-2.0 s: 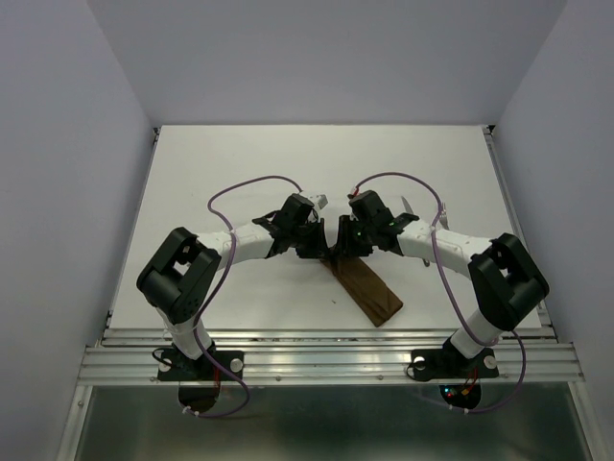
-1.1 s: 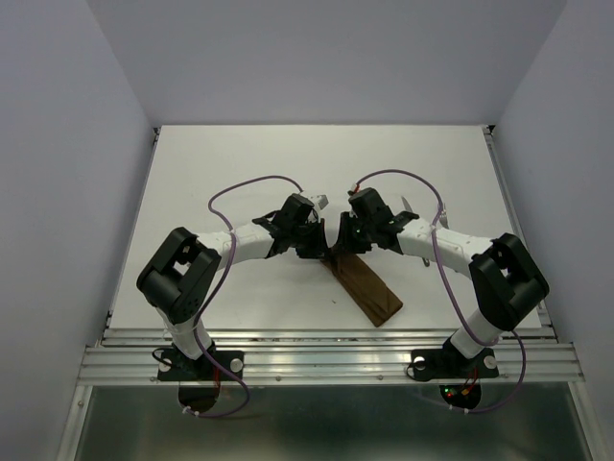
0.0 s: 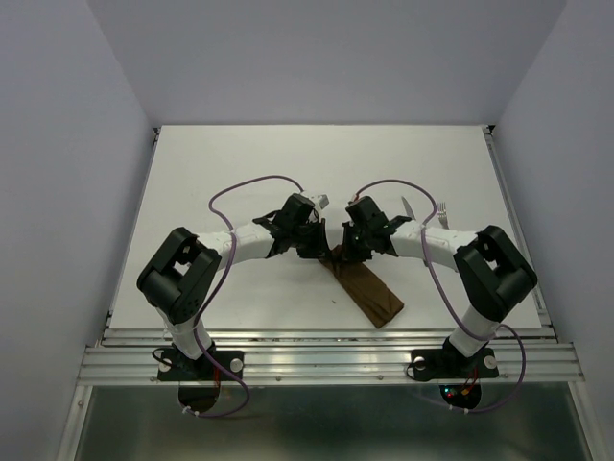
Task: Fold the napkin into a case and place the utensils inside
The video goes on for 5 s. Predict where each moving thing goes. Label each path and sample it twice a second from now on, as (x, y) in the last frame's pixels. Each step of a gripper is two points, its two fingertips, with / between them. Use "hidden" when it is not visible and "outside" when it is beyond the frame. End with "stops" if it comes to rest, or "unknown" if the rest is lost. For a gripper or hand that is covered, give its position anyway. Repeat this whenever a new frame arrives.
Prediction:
robot's right gripper: (338, 261)/(338, 261) (335, 260)/(335, 260) (333, 259)/(333, 259) (328, 260)/(328, 260) (328, 258)/(328, 258) (329, 253)/(335, 255) (337, 250)/(338, 250) (339, 258)/(339, 258) (333, 254)/(333, 254) (328, 252)/(328, 252) (322, 256)/(322, 256)

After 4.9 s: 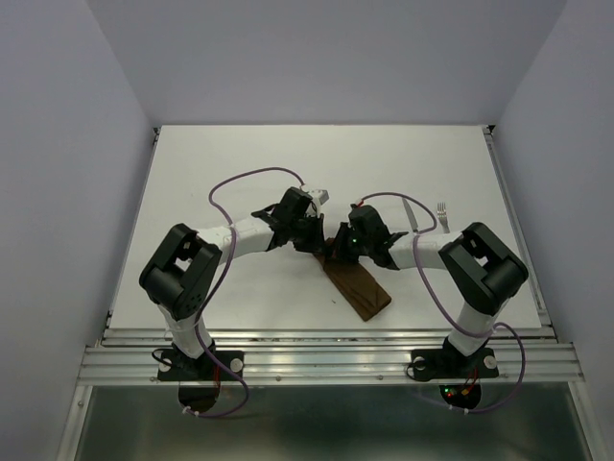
brown folded napkin: (352, 279) (354, 279) (354, 279) (352, 277) (350, 276) (351, 274) (354, 274) (363, 278) (366, 282) stops
robot's left gripper: (328, 252)/(328, 252) (325, 252)/(325, 252) (325, 252)/(325, 252) (325, 251)/(325, 251) (325, 250)/(325, 250) (322, 247)/(322, 247) (326, 246)/(326, 246) (339, 245)/(339, 245) (349, 250)/(349, 250) (353, 248)/(353, 248) (354, 246)/(354, 246)
robot's right gripper: (322, 256)/(322, 256) (331, 258)/(331, 258) (332, 252)/(332, 252) (327, 250)/(327, 250) (321, 251)/(321, 251) (319, 247)/(321, 248) (330, 238)/(332, 239) (360, 267)/(361, 268) (360, 283)/(361, 284) (355, 264)/(356, 265) (360, 252)/(360, 252)

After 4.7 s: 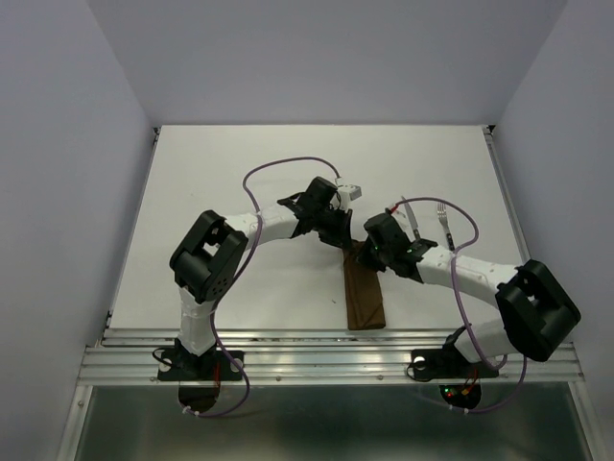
robot's right gripper: (356, 257)/(356, 257) (357, 251)/(357, 251) (356, 247)/(356, 247) (357, 243)/(357, 243) (363, 246)/(363, 246) (365, 260)/(365, 260) (365, 256)/(365, 256) (362, 248)/(362, 248) (361, 245)/(361, 245) (358, 243)/(358, 243) (352, 242)/(352, 242)

